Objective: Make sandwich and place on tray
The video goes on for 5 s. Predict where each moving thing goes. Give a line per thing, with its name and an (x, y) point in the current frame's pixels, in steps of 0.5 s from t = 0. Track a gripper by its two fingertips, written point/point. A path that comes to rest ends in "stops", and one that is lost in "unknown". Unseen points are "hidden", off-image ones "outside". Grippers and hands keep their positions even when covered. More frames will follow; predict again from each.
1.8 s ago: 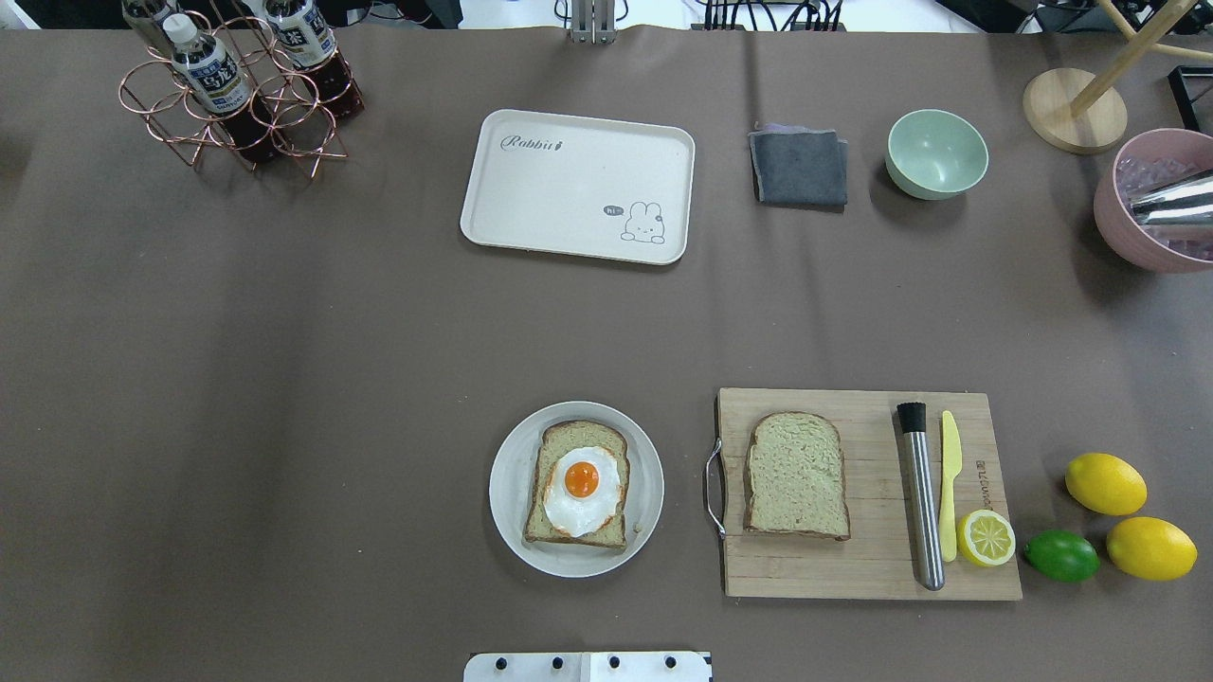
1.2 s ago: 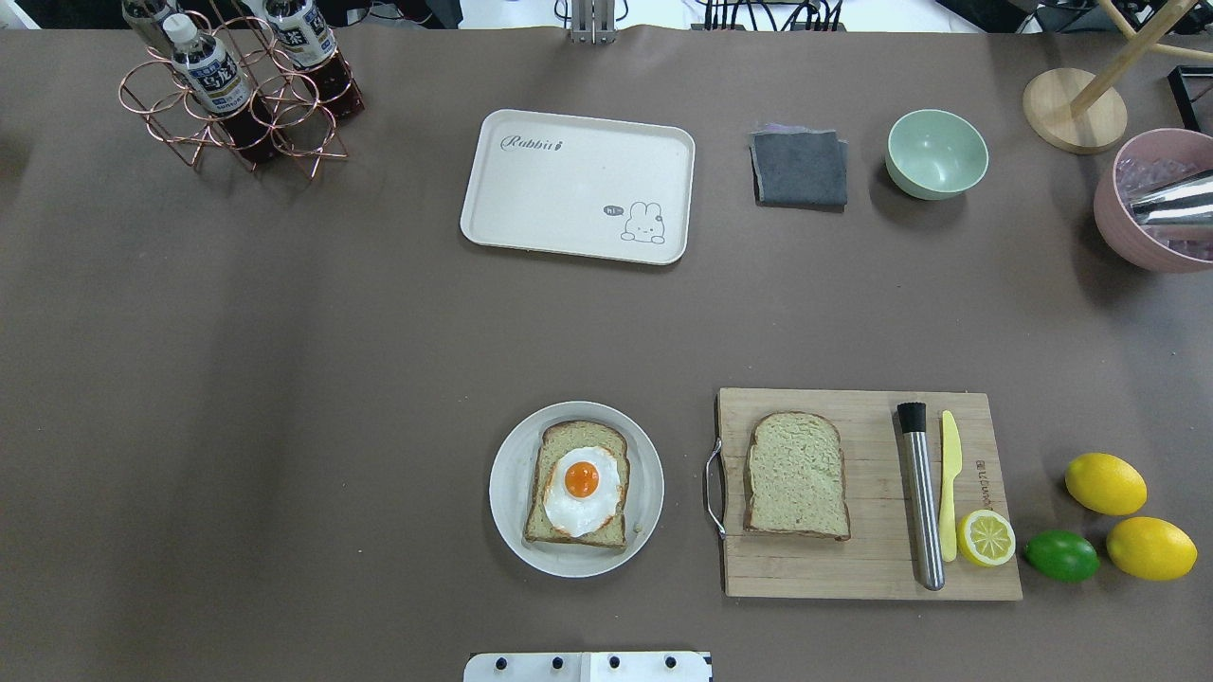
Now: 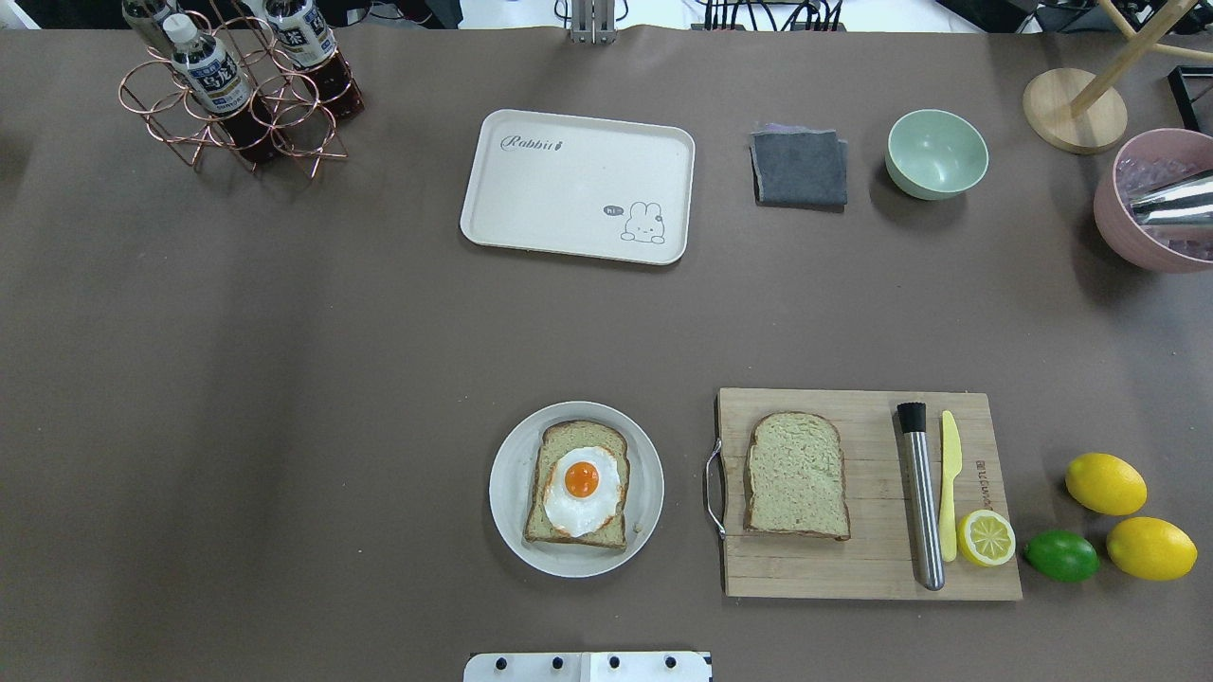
plain bread slice: (796, 475) (796, 475) (796, 475) (796, 475) (796, 475) (796, 475) (796, 475) (796, 475) (795, 476) (794, 477) (769, 459)
robot's left gripper: outside outside outside outside outside/(54, 193) (173, 226)/(239, 244) (318, 295)/(388, 309) (349, 304)/(420, 319) (356, 302)/(427, 318) stops
robot's right gripper: outside outside outside outside outside (1082, 247)/(1159, 244) (909, 319)/(979, 325) (829, 402)/(893, 413) (807, 438)/(866, 448) (811, 448)/(837, 452) (818, 451)/(824, 452)

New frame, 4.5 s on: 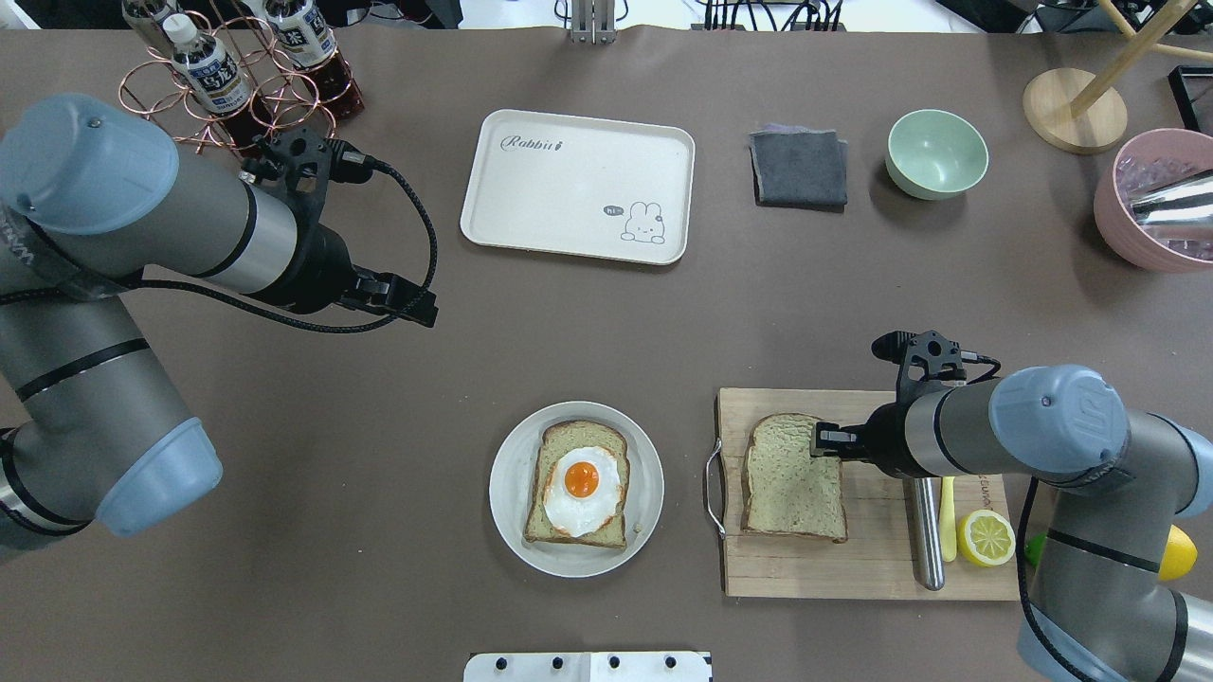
plain bread slice: (794, 477) (768, 458) (741, 438) (715, 419) (616, 457) (575, 472) stops
robot's left gripper: (360, 300)/(431, 316) (360, 299)/(431, 315) (361, 300)/(431, 316) (364, 298)/(434, 314) (371, 296)/(442, 310) (370, 298)/(440, 311) (370, 298)/(440, 312) (370, 299)/(440, 312) (371, 298)/(442, 312) (386, 321)/(457, 335) (426, 373)/(496, 384)
robot's right gripper: (811, 448)/(836, 452) (818, 451)/(824, 451) (823, 417)/(829, 418) (753, 394)/(757, 395) (649, 431)/(654, 432) (608, 446)/(613, 447) (611, 451)/(616, 452) (612, 456)/(622, 456) (596, 443)/(644, 445) (644, 365)/(720, 375) (826, 266)/(903, 267)

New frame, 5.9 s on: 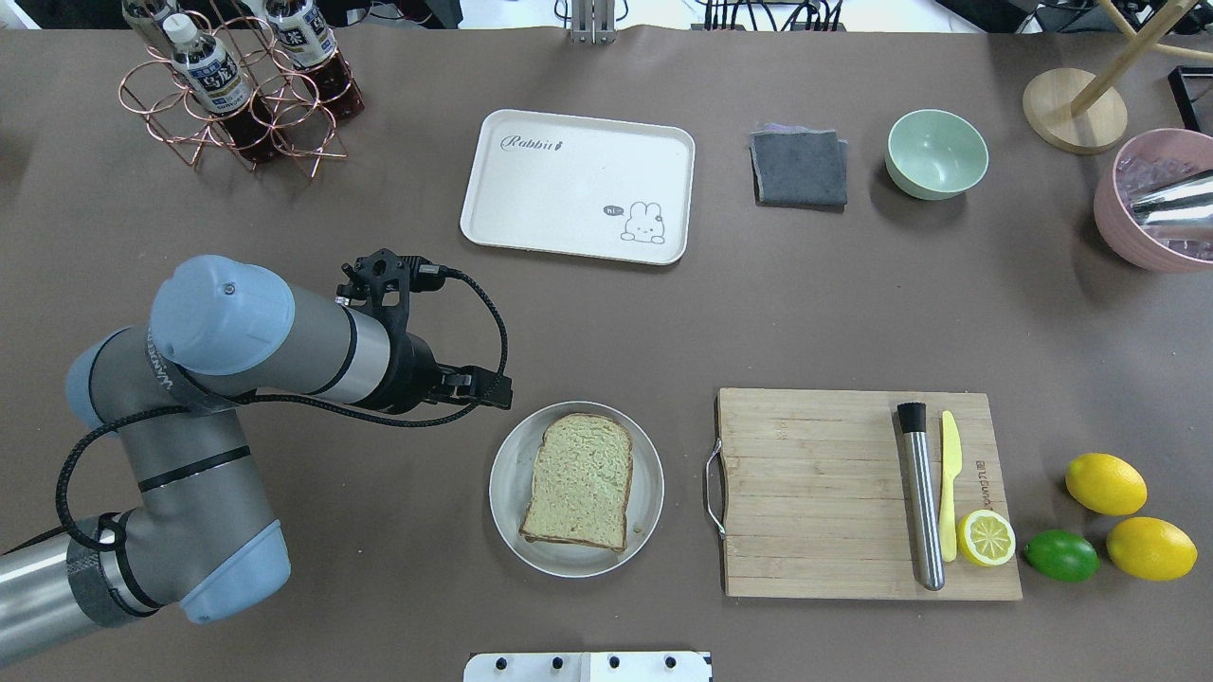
plain bread slice: (578, 481) (578, 481) (578, 481) (578, 481) (579, 481) (586, 486) (583, 435) (575, 327) (571, 248) (568, 188) (570, 151)
round white plate: (576, 489) (576, 489) (576, 489) (576, 489) (576, 489) (581, 494) (578, 443) (569, 337) (564, 260) (560, 200) (561, 165)
bread slice with fried egg: (578, 485) (578, 485) (578, 485) (578, 485) (578, 485) (585, 490) (582, 440) (574, 334) (570, 257) (567, 198) (568, 163)
robot's left gripper: (440, 393)/(507, 399) (437, 415)/(503, 421) (460, 439)/(513, 446) (478, 462)/(513, 468) (490, 472)/(514, 477) (504, 475)/(505, 475) (504, 440)/(505, 440) (492, 334)/(493, 334) (476, 209)/(478, 209) (476, 163)/(478, 162) (493, 160)/(495, 160)

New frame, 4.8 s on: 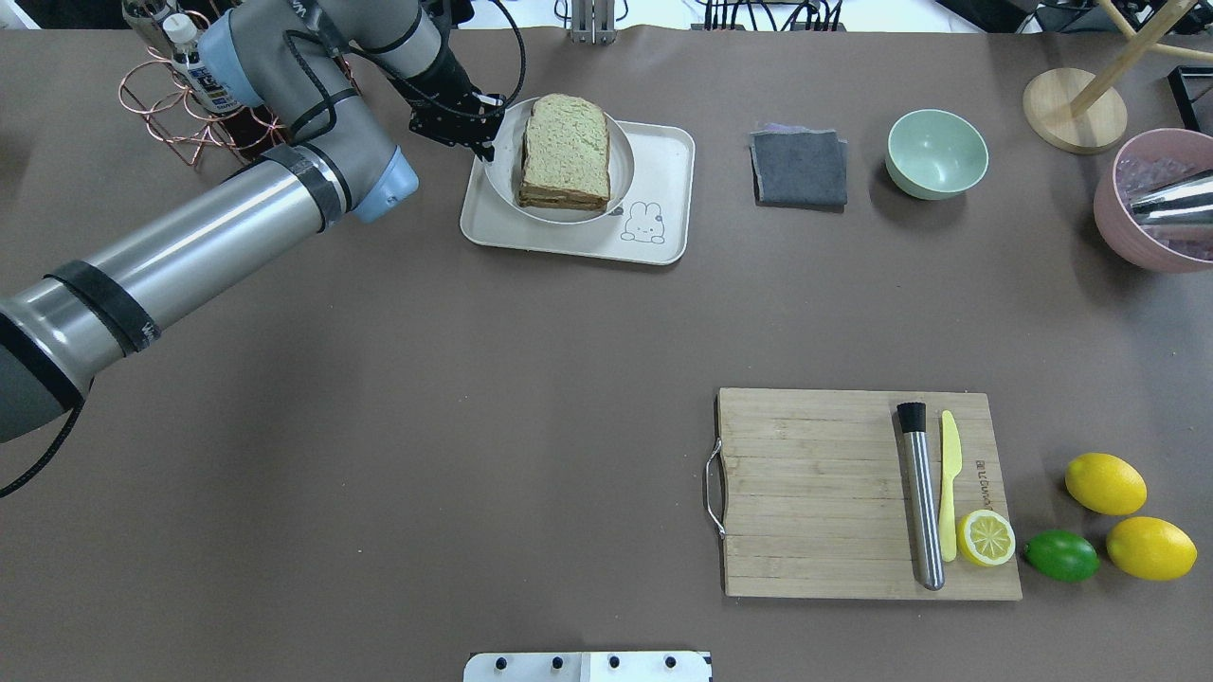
round white plate: (557, 161) (567, 172) (574, 180) stops
robot's left gripper: (488, 158)/(489, 157) (500, 164)/(502, 164) (492, 162)/(520, 160) (442, 157)/(501, 151) (335, 185)/(400, 180) (117, 175)/(188, 187) outside outside outside stops

